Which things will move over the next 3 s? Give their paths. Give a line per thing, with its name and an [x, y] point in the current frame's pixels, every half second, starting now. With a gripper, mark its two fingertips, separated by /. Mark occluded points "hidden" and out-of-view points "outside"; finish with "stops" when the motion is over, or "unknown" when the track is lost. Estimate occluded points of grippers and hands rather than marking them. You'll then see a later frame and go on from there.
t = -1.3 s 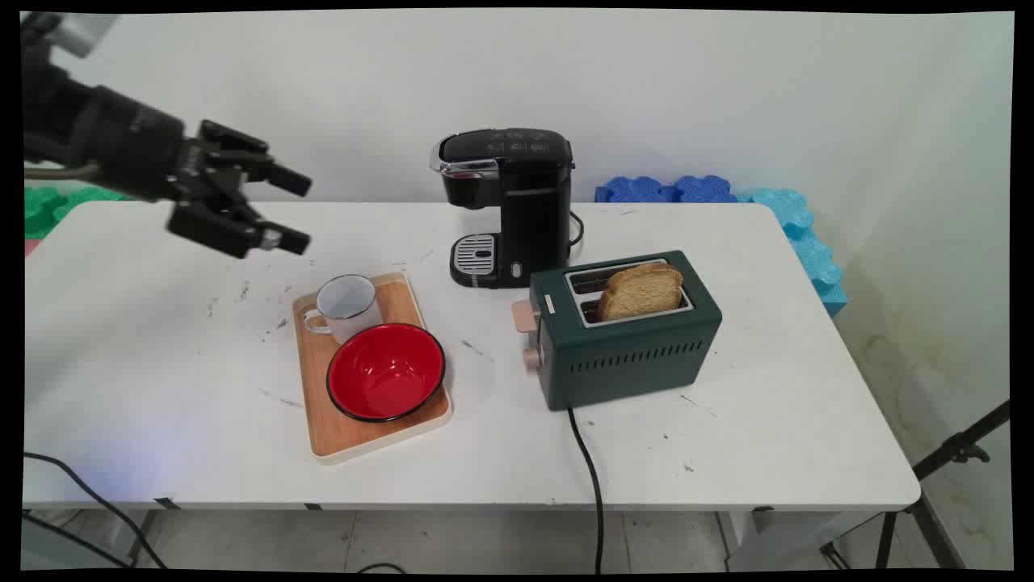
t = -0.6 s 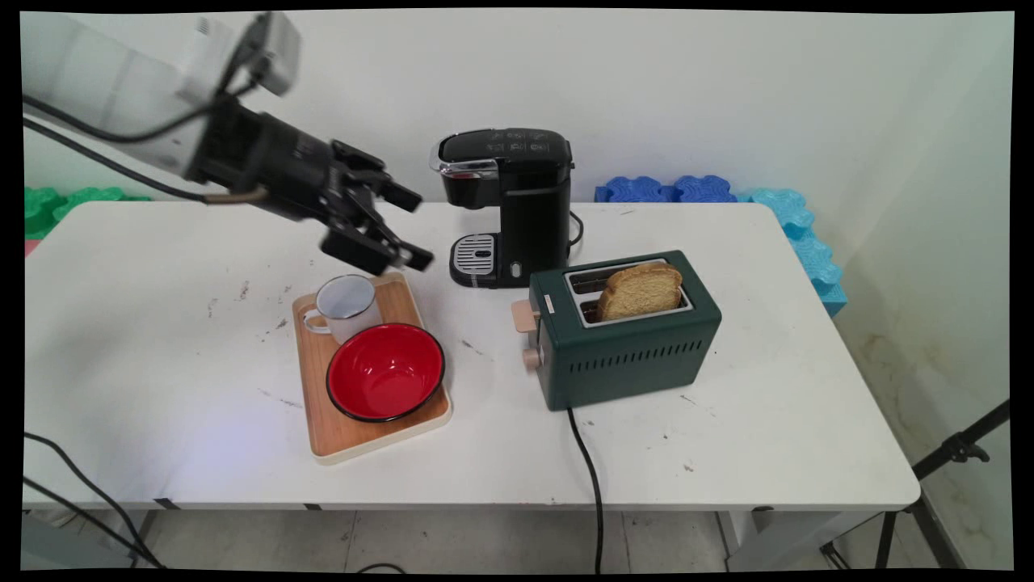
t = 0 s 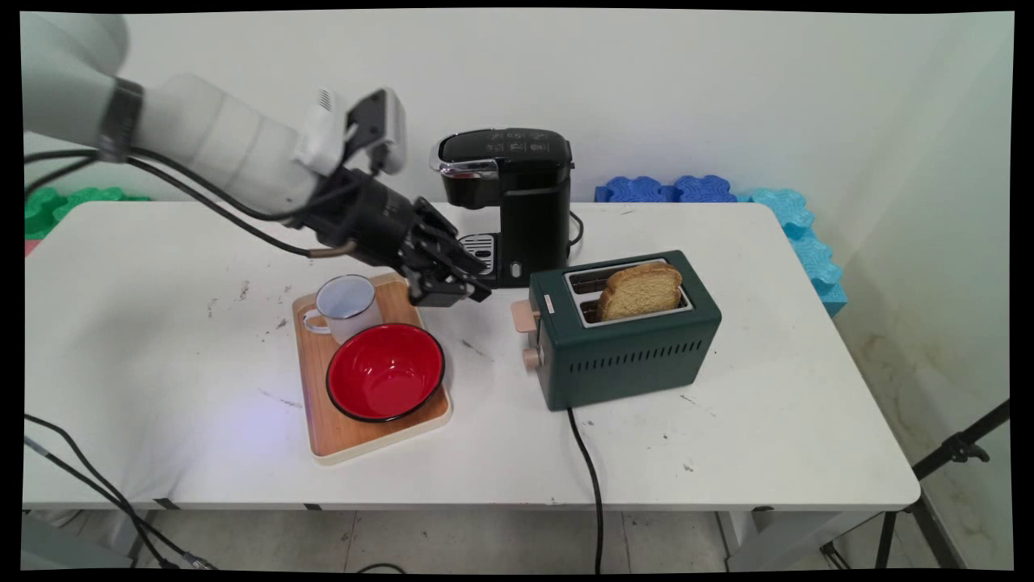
slice of bread: [640, 297] [640, 297] [640, 299] [640, 304] [639, 310] [639, 316] [640, 321]
beige toaster lever: [523, 317] [524, 317] [525, 321] [525, 327] [526, 334] [527, 339] [528, 344]
robot gripper: [481, 268]/[486, 296] [513, 294]/[508, 303] [532, 306]/[528, 314] [536, 316]/[532, 324] [536, 322]/[532, 330] stops

